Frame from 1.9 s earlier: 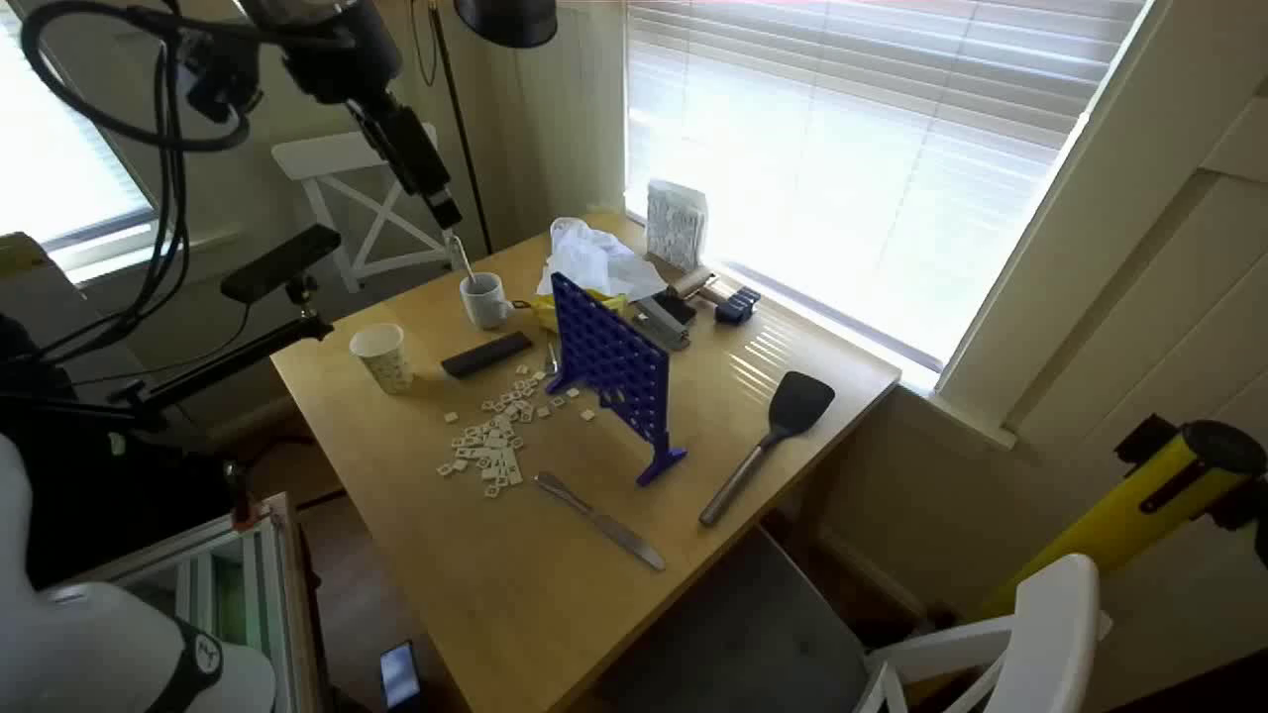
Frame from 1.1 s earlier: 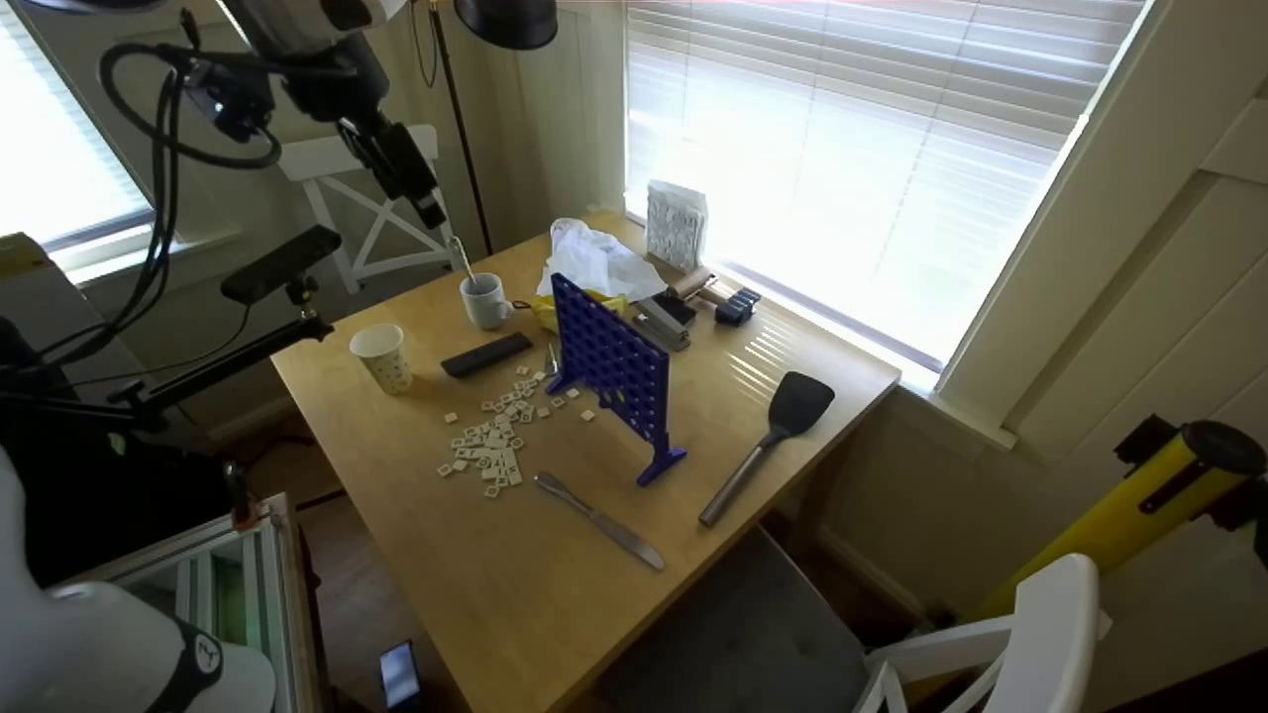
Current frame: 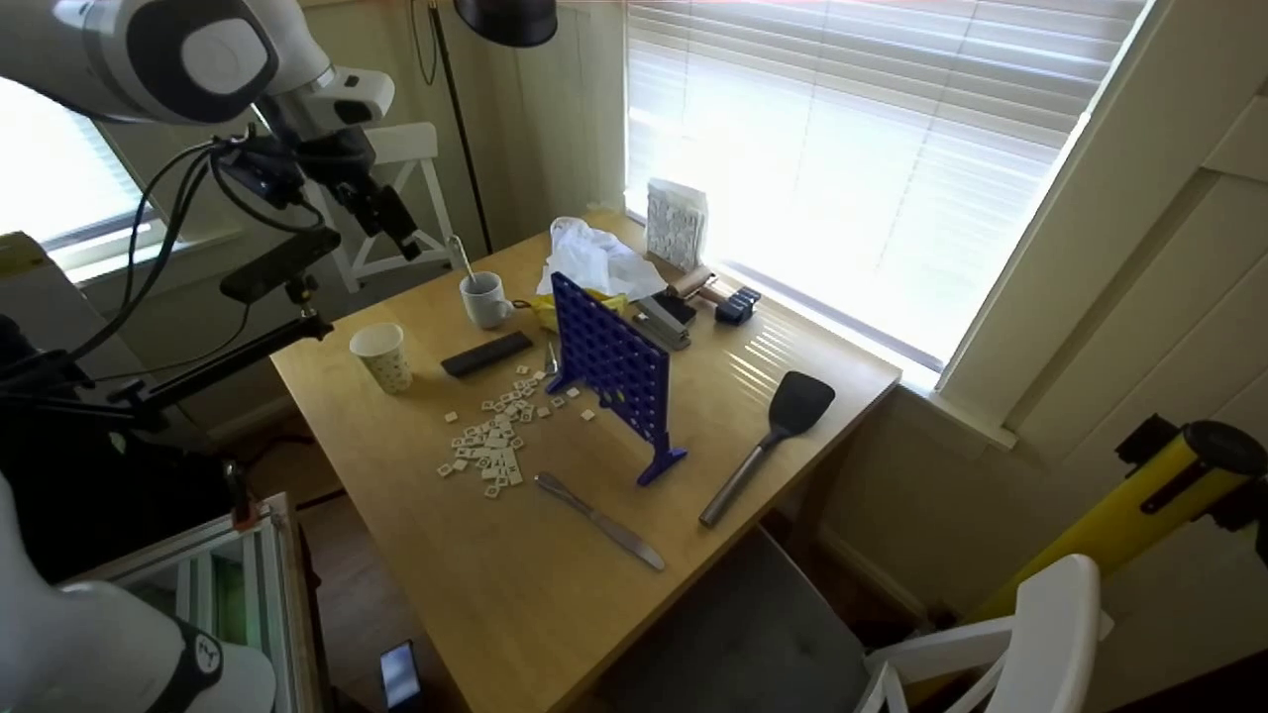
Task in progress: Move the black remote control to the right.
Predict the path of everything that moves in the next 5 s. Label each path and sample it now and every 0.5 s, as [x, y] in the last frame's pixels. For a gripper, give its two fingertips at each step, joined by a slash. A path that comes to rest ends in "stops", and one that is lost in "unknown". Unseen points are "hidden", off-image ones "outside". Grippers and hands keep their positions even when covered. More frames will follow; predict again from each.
gripper: [416, 255]/[381, 234] [466, 262]/[437, 231] [460, 277]/[431, 241] [457, 286]/[428, 250] [450, 294]/[417, 253] [452, 311]/[419, 268] [476, 336]/[444, 294] [481, 363]/[453, 322] [482, 363]/[453, 324] [481, 372]/[449, 336] [477, 371]/[445, 340]

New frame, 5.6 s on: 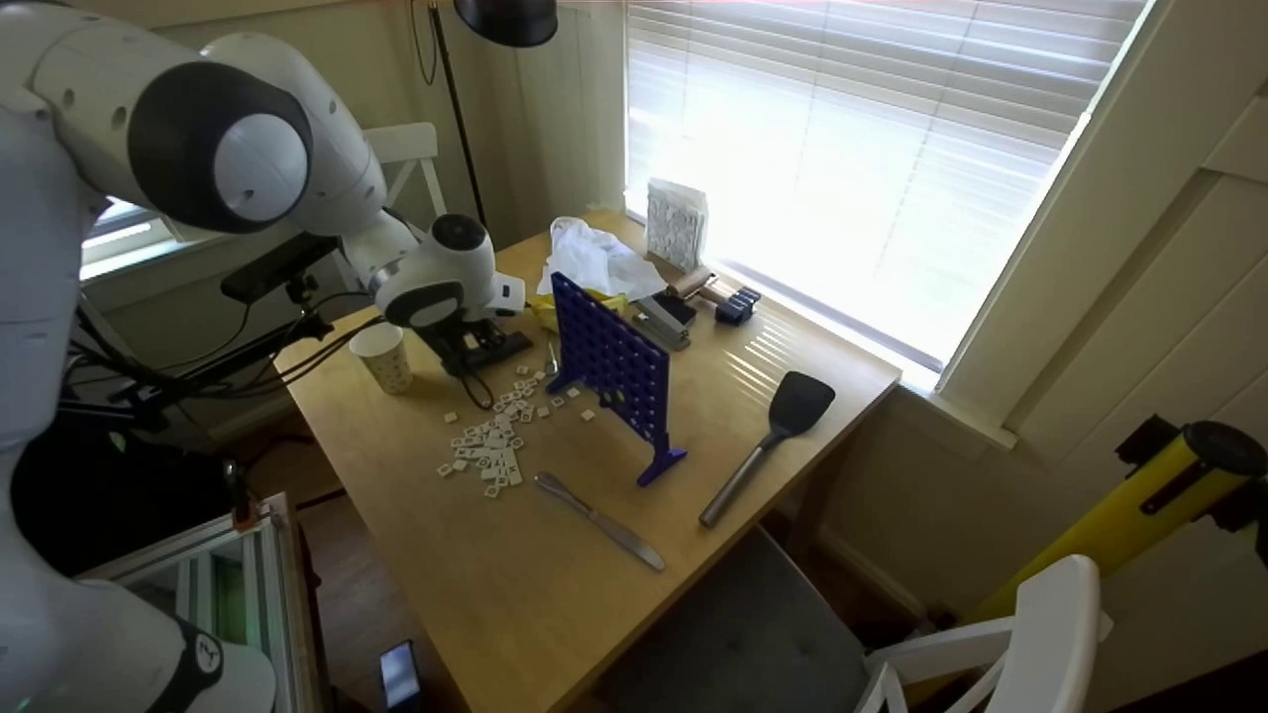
black remote control: [487, 355] [487, 355] [487, 355] [488, 355] [489, 356] [496, 360] [513, 363] [515, 361] [504, 340] [500, 335] [506, 348]
gripper: [494, 361]/[465, 332] [497, 366]/[470, 338] [496, 367]/[471, 339] [499, 369]/[474, 342] [499, 374]/[475, 348] [501, 372]/[486, 355] [521, 376]/[509, 362] [516, 378]/[503, 363] [503, 342]/[488, 325] [505, 352]/[491, 332] [519, 375]/[510, 351]

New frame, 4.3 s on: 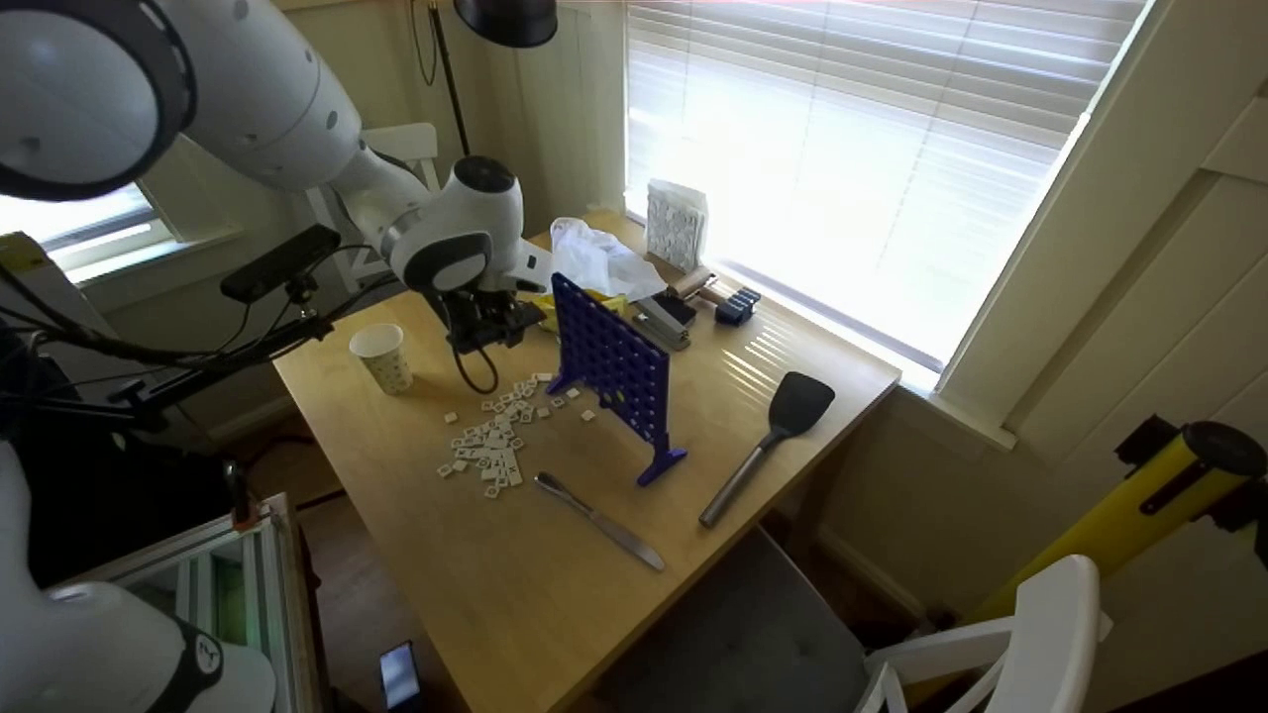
black remote control: [497, 329] [503, 342] [509, 355] [546, 419] [569, 491] [553, 535] [539, 569] [525, 591] [512, 597] stops
gripper: [503, 343]/[489, 325] [515, 362]/[502, 340] [513, 377]/[505, 352] [558, 419]/[557, 392] [555, 540]/[566, 508] [553, 543]/[566, 512] [507, 578]/[532, 551] [508, 593]/[535, 566] [489, 613]/[513, 584] [488, 598]/[514, 571] [493, 587]/[523, 568]

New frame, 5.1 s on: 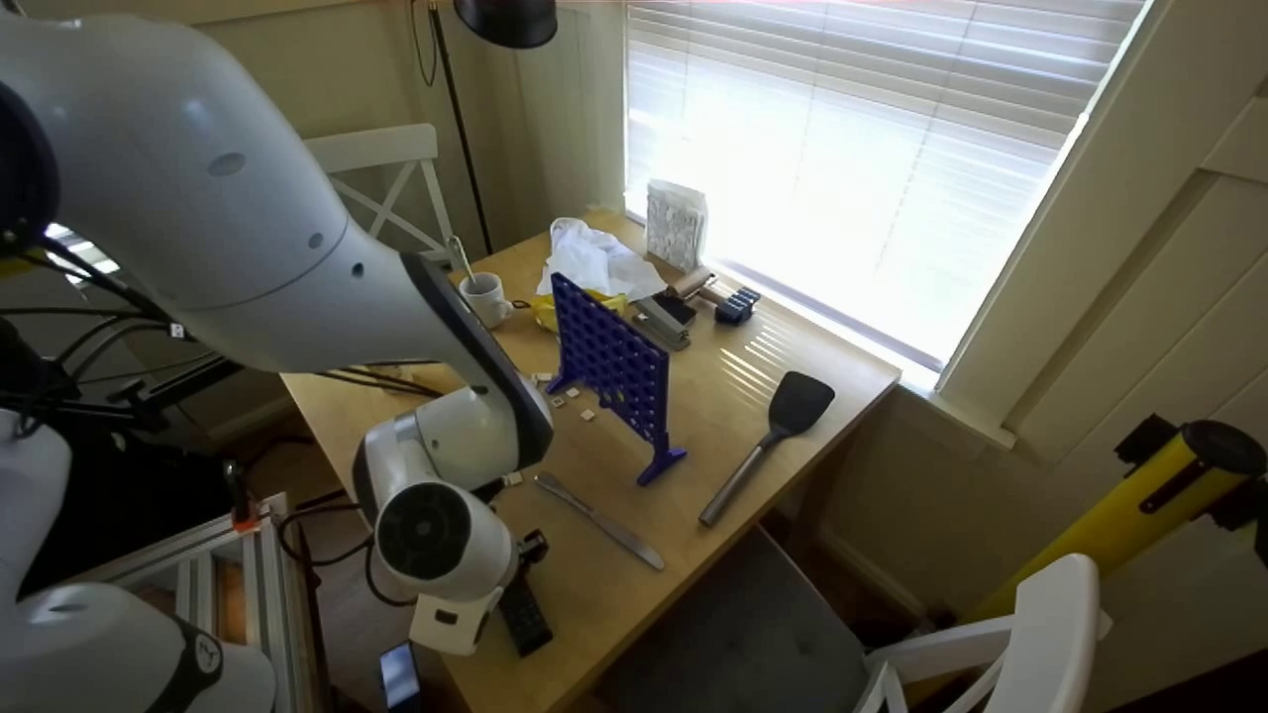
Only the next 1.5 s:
gripper: [491, 588]/[521, 570] [470, 588]/[524, 554] [481, 574]/[533, 531] [510, 564]/[559, 518]

